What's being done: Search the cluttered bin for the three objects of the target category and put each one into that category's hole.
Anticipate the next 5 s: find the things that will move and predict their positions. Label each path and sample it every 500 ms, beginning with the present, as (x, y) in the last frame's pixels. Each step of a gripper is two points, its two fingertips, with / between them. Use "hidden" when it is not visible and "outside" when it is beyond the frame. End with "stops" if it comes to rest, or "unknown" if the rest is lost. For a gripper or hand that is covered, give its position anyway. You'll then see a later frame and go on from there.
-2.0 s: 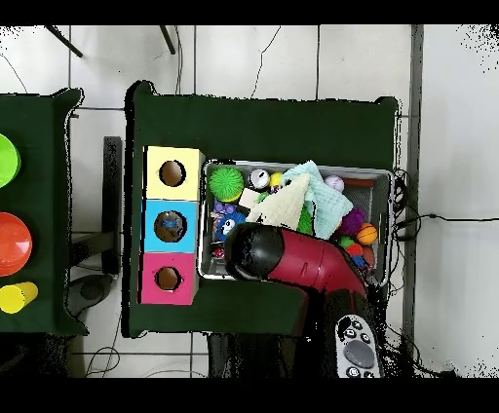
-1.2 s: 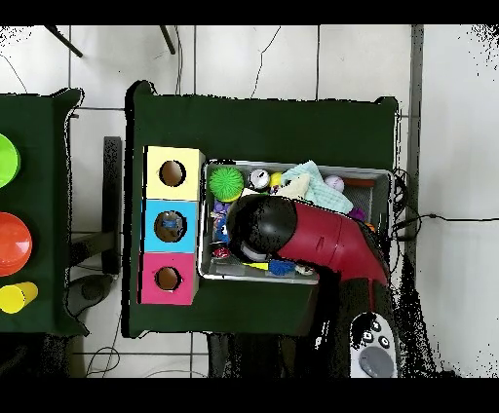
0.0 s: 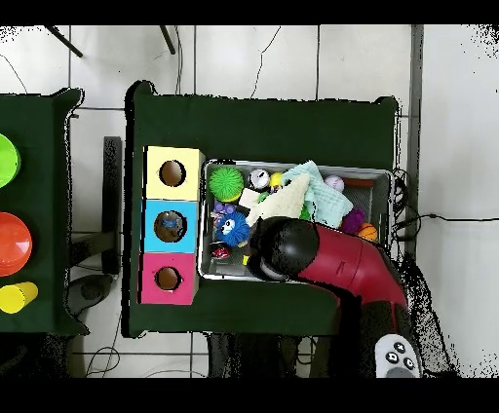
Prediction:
gripper: (281, 247)/(281, 247) (278, 237)/(278, 237) (267, 214)/(267, 214) (268, 196)/(268, 196) (271, 188)/(271, 188) (282, 192)/(282, 192) (311, 197)/(311, 197) (301, 197)/(301, 197) (282, 191)/(282, 191) (289, 191)/(289, 191) (290, 191)/(305, 196)

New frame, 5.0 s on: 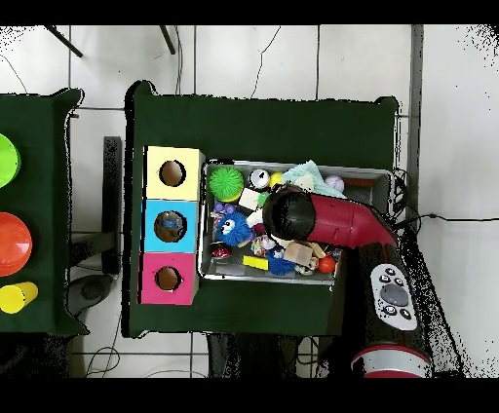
cream cloth: (281, 209) (281, 209) (275, 208) (269, 207) (266, 207) (264, 209) (264, 214) (259, 226) (247, 235) (239, 235) (235, 238)
gripper: (290, 191)/(305, 196) (285, 190)/(299, 195) (280, 194)/(294, 198) (269, 205)/(269, 205) (269, 200)/(269, 200) (270, 205)/(270, 205) (275, 221)/(275, 221) (268, 232)/(268, 232) (252, 241)/(252, 241) (241, 242)/(241, 242) (233, 238)/(236, 239)

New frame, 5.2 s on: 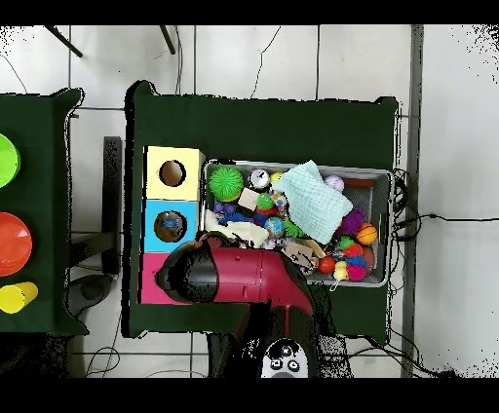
gripper: (226, 236)/(240, 238) (228, 235)/(245, 239) (251, 240)/(266, 244) (258, 240)/(273, 245) (264, 220)/(278, 225) (270, 204)/(284, 209) (293, 193)/(306, 200) (320, 195)/(333, 202) (345, 204)/(358, 212) (346, 211)/(359, 219) (332, 208)/(346, 214)

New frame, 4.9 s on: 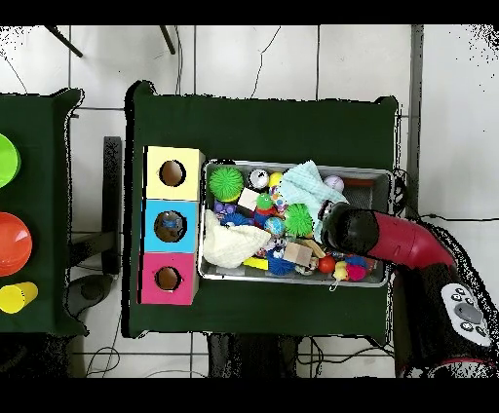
light blue cloth: (316, 199) (316, 199) (315, 198) (313, 197) (301, 206) (293, 218) (282, 236) (275, 250) (273, 251) (271, 251) (265, 251)
gripper: (333, 209)/(346, 214) (337, 208)/(341, 210) (338, 205)/(338, 205) (333, 216)/(333, 216) (323, 231)/(323, 231) (309, 244)/(309, 244) (291, 266)/(291, 266) (285, 282)/(285, 282) (284, 281)/(284, 281) (281, 282)/(281, 282) (269, 281)/(269, 281)

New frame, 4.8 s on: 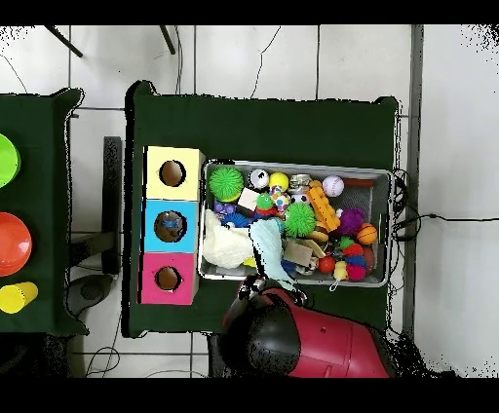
light blue cloth: (270, 251) (257, 251) (250, 251) (247, 250) (247, 250) (245, 251) stops
gripper: (277, 281)/(277, 281) (257, 281)/(257, 281) (247, 282)/(247, 282) (242, 281)/(242, 281) (244, 285)/(244, 285) (244, 281)/(261, 286) (262, 271)/(278, 277) (281, 268)/(296, 275) (286, 266)/(300, 273) (288, 249)/(302, 256) (285, 241)/(299, 248)

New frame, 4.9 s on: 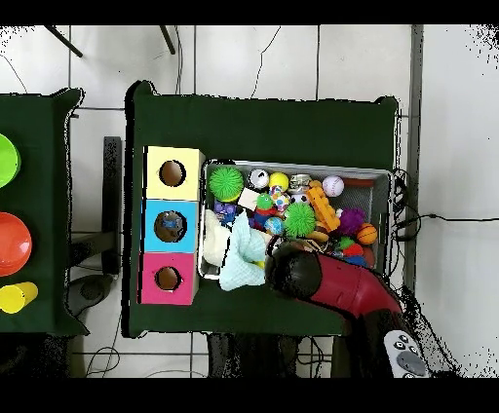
gripper: (286, 244)/(300, 250) (286, 241)/(300, 248) (289, 242)/(303, 249) (290, 241)/(304, 248) (289, 245)/(302, 253) (291, 238)/(305, 245) (296, 222)/(309, 229) (298, 216)/(311, 223) (297, 207)/(310, 214) (298, 193)/(311, 199) (296, 185)/(310, 191)

